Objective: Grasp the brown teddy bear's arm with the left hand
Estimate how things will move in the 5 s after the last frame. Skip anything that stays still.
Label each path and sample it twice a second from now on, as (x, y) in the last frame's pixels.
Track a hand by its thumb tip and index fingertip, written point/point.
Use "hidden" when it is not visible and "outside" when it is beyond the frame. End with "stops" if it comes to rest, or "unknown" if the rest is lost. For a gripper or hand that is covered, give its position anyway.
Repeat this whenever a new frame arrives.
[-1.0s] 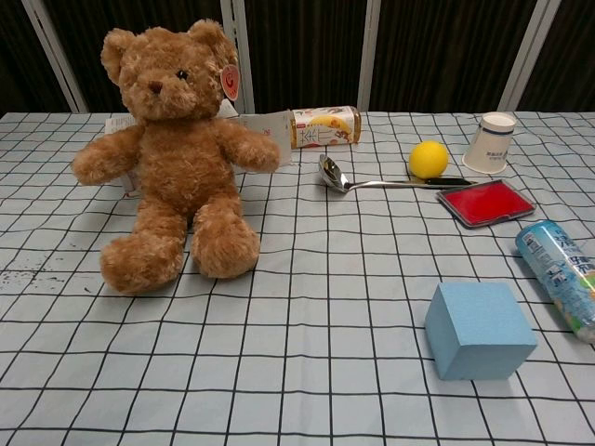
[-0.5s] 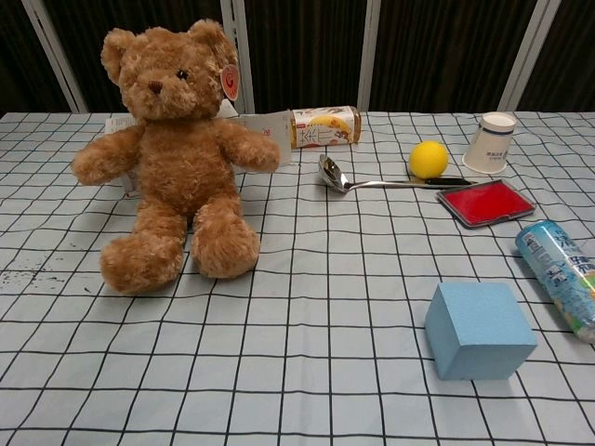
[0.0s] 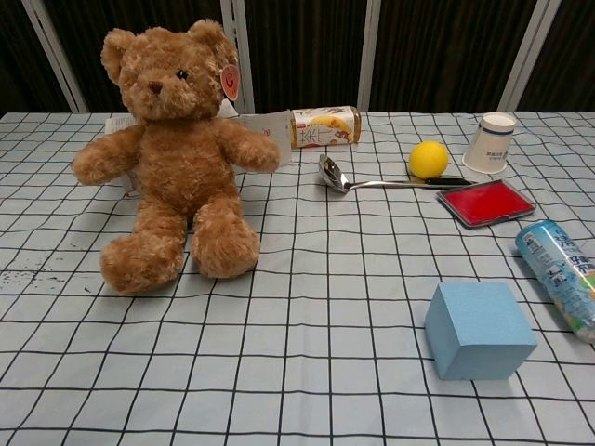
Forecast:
black robot hand with orange thumb: outside outside (3, 180)/(3, 137) (70, 179)/(62, 154) (112, 171)/(96, 149) (126, 162)/(109, 143) (122, 159)/(106, 144) (114, 156)/(99, 144) (110, 149)/(94, 139) stops

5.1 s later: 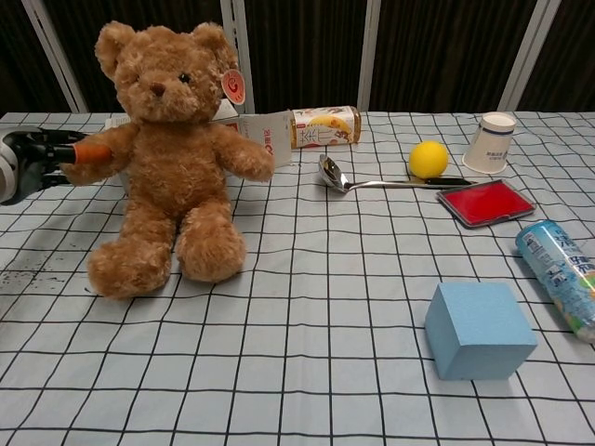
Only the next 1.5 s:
black robot hand with orange thumb: (109, 152)/(95, 138) (105, 160)/(93, 145) (112, 164)/(86, 135) (64, 159)/(40, 118)

